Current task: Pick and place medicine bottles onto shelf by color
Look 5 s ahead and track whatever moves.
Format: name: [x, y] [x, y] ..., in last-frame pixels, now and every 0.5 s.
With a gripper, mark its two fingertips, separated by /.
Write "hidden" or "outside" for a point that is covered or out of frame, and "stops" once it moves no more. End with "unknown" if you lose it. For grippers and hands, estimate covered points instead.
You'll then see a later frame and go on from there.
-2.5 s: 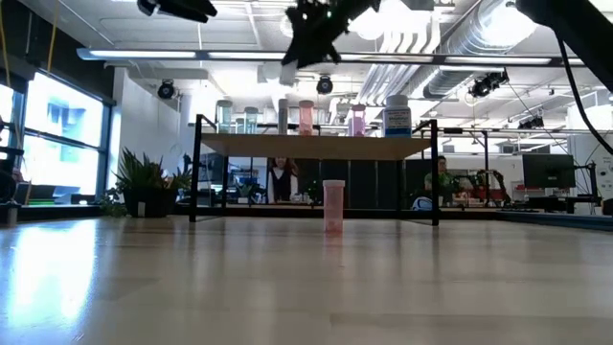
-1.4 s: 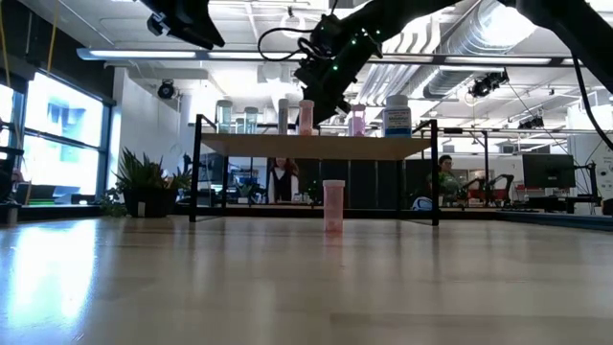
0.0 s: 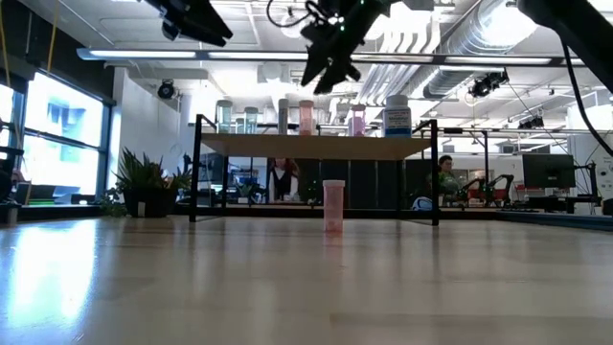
robot's left gripper: [226, 45]/[232, 39] [222, 37]/[224, 28] [218, 38]/[219, 29] [220, 31]/[218, 19] [229, 40]/[225, 28] [262, 57]/[257, 44] [298, 96]/[297, 86] [325, 131]/[330, 124] [336, 161]/[343, 156] [335, 170]/[342, 168] [336, 186]/[343, 186]
robot's right gripper: [302, 85]/[313, 93] [294, 58]/[306, 69] [311, 48]/[324, 56] [341, 33]/[356, 38] [389, 56]/[405, 58] [415, 48]/[430, 58] [426, 41]/[439, 52] stops

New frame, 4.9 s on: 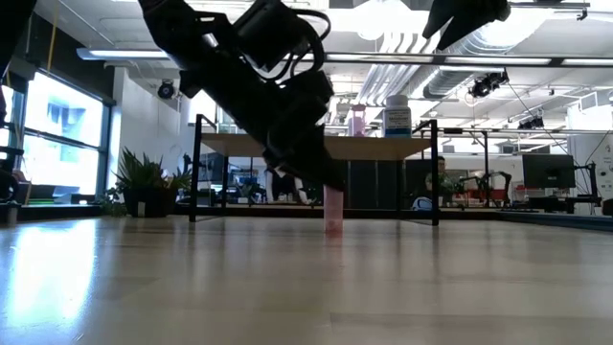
pink pill bottle: [333, 206] [333, 206] [336, 189] [324, 122] [290, 20] [262, 34] [254, 55] [263, 65] [271, 94] [272, 117] [267, 119]
robot's left gripper: [334, 188]/[341, 188] [336, 186]/[341, 186] [337, 186]/[341, 186] [337, 101]/[341, 96] [288, 9]/[294, 5] [259, 22]/[265, 20] [252, 44]/[257, 44] [266, 55]/[271, 54] [273, 82]/[277, 81] [273, 106]/[277, 105] [268, 109]/[271, 107]

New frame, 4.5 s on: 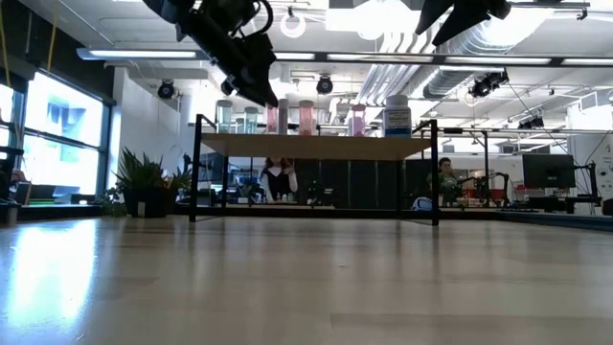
pink pill bottle: [272, 117] [267, 119] [256, 124] [250, 126] [250, 126] [249, 126] [249, 126] hidden hidden hidden hidden
robot's left gripper: [273, 106]/[277, 105] [268, 109]/[271, 107] [259, 117]/[261, 114] [255, 120]/[257, 118] [255, 121]/[256, 119] [254, 121]/[257, 118] [252, 122]/[256, 120] [255, 119]/[260, 116] [267, 89]/[272, 85] [278, 69]/[279, 58] [295, 48]/[295, 29]
robot's right gripper: [417, 36]/[433, 46] [416, 35]/[433, 46] [416, 35]/[432, 45] [414, 34]/[431, 44] [414, 34]/[431, 44] [414, 34]/[431, 44] [414, 34]/[431, 44] [414, 34]/[431, 44] [414, 34]/[431, 45] [425, 35]/[439, 50] [468, 36]/[477, 57]

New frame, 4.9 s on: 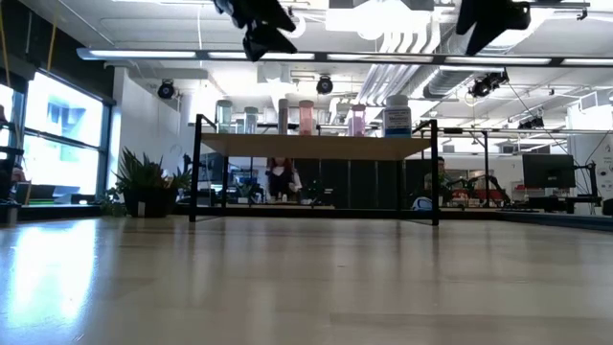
robot's left gripper: [293, 51]/[292, 33] [296, 23]/outside [273, 1]/outside outside outside outside stops
robot's right gripper: [459, 37]/[469, 56] [521, 12]/[512, 49] outside outside outside outside outside outside outside outside outside

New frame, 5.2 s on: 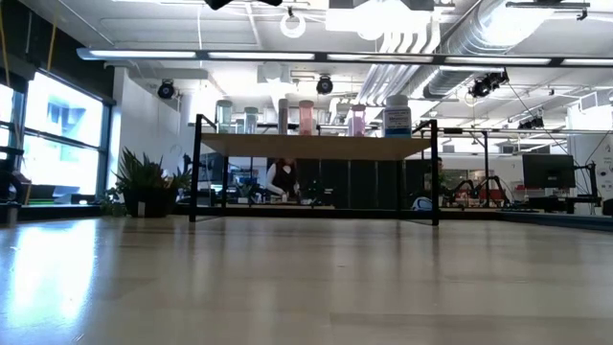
translucent white bottle: hidden hidden hidden [597, 76] [543, 67] [454, 53] [398, 46] [391, 47] [387, 68] [387, 75] [390, 83]
robot's left gripper: outside outside [282, 14]/outside [287, 37]/[295, 17] [287, 49]/[295, 32] [281, 68]/[290, 57] [278, 77]/[284, 71] [294, 61]/[301, 54] [292, 63]/[300, 56] [285, 66]/[296, 60] [285, 67]/[295, 60]
robot's right gripper: outside outside outside outside [544, 53]/[537, 68] [442, 44]/[445, 55] [398, 25]/[404, 34] [394, 31]/[401, 38] [389, 61]/[396, 66] [395, 72]/[401, 76] [395, 76]/[400, 80]

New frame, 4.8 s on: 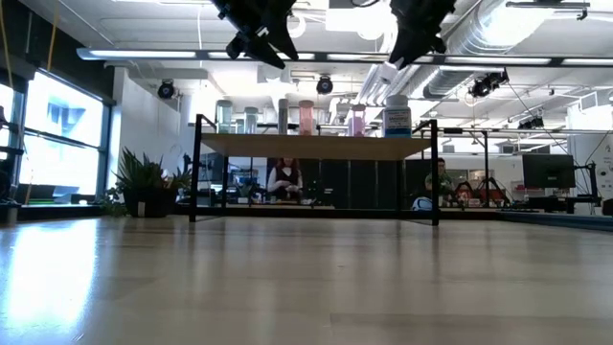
translucent white bottle: [388, 72] [394, 99] [395, 117] hidden hidden hidden hidden hidden hidden hidden hidden
robot's left gripper: [285, 67]/[296, 60] [285, 67]/[295, 60] [284, 68]/[295, 61] [284, 68]/[294, 62] [284, 68]/[294, 62] [284, 68]/[294, 62] [284, 68]/[294, 62] [286, 69]/[295, 62] [291, 65]/[298, 57] [297, 58]/[303, 48] [300, 48]/[308, 31]
robot's right gripper: [391, 63]/[396, 68] [398, 93]/[403, 97] [398, 116]/[403, 119] [398, 122]/[403, 125] [396, 122]/[402, 125] [394, 121]/[403, 126] [388, 99]/[398, 105] [401, 79]/[410, 86] [423, 58]/[435, 66] [457, 53]/[472, 68] [505, 31]/[514, 54]

